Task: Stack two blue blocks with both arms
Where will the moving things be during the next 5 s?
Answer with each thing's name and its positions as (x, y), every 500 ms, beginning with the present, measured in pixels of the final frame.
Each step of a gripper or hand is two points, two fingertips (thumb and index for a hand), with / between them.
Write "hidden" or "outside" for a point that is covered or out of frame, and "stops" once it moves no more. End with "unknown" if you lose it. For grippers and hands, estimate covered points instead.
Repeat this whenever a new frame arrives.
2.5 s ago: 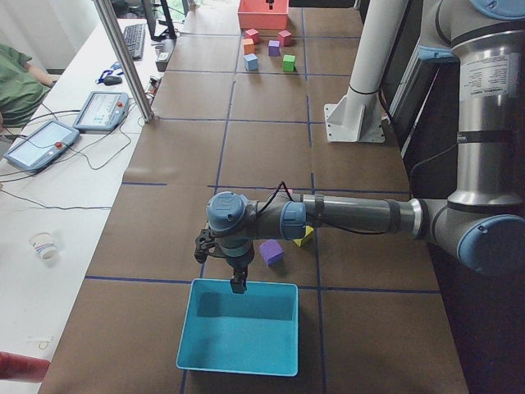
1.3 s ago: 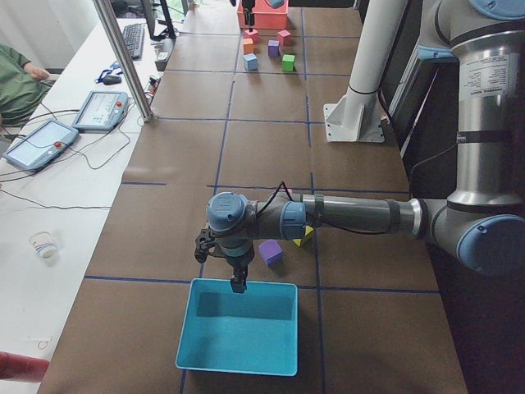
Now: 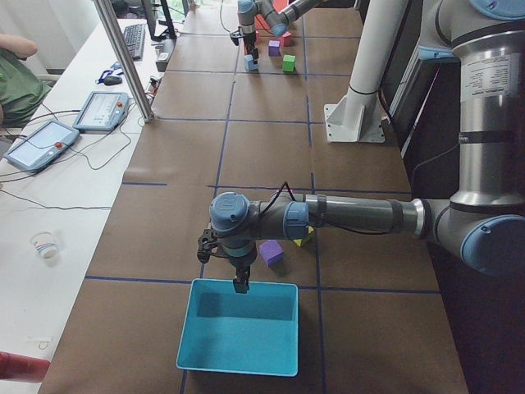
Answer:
light blue block: (251, 62) (247, 66) (243, 70) (242, 82) (244, 102) (246, 117) stops
robot's left gripper: (246, 288)/(251, 259) (246, 288)/(251, 259) (246, 288)/(251, 259) (246, 288)/(251, 259) (246, 288)/(252, 259) (247, 288)/(252, 260) (247, 288)/(252, 259) (243, 284)/(249, 255) (223, 266)/(233, 239) (211, 251)/(223, 225) (214, 228)/(227, 206)
robot's right gripper: (255, 64)/(249, 56) (256, 67)/(251, 61) (247, 69)/(245, 64) (244, 90)/(245, 85) (247, 116)/(248, 109) (250, 122)/(251, 114) (244, 119)/(247, 108) (231, 91)/(234, 80) (228, 49)/(227, 40) (241, 16)/(236, 9) (264, 3)/outside

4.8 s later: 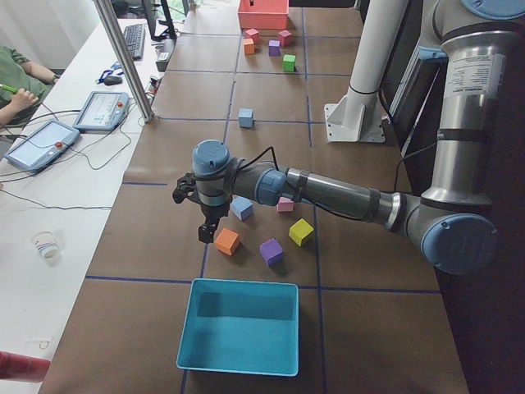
light blue block: (241, 208) (241, 208) (241, 208) (241, 208) (241, 208) (239, 194) (236, 168) (233, 142) (246, 109) stops
hand on the left: (24, 89)/(34, 96) (30, 101)/(37, 104) outside outside outside outside outside outside outside outside outside
hand on the right: outside outside outside (10, 48)/(5, 43) outside outside outside outside (5, 36)/(1, 30) outside outside
robot's left gripper: (211, 240)/(224, 217) (220, 216)/(233, 195) (228, 208)/(243, 192) (232, 212)/(247, 196) (237, 217)/(251, 202) (238, 214)/(248, 203) (232, 190)/(239, 181) (235, 150)/(237, 140) (250, 113)/(250, 105) (250, 108)/(252, 101) (248, 113)/(250, 106)
robot's right gripper: (252, 6)/(247, 0) (271, 2)/outside stops

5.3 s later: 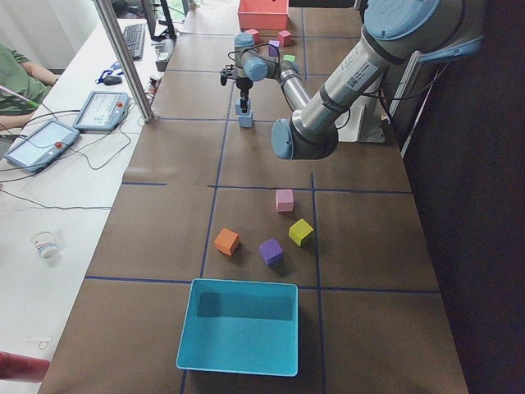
robot's left gripper: (245, 113)/(246, 106) (244, 114)/(245, 106) (247, 113)/(247, 106) (246, 114)/(248, 104) (243, 109)/(245, 95) (235, 121)/(240, 107) (216, 175)/(228, 158) (234, 245)/(244, 221) (246, 284)/(252, 256) stops

